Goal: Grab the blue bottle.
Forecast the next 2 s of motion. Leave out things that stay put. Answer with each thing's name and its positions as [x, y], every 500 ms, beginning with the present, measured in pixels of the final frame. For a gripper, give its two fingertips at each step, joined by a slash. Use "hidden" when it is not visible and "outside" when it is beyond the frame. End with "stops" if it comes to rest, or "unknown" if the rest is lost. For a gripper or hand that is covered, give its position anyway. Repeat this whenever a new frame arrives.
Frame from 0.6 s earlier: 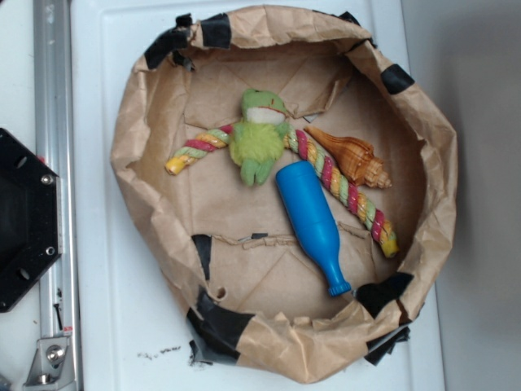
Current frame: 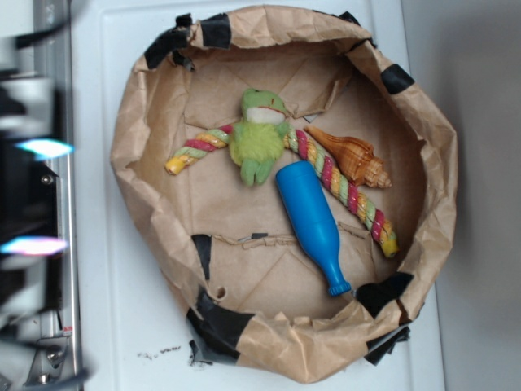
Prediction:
blue plastic bottle: [311, 223] [311, 223] [311, 223] [313, 212] [312, 198]
black robot gripper: [72, 149]/[66, 245] [250, 134]/[223, 211] [322, 179]/[288, 233] [333, 199]/[292, 231] [332, 186]/[291, 217]

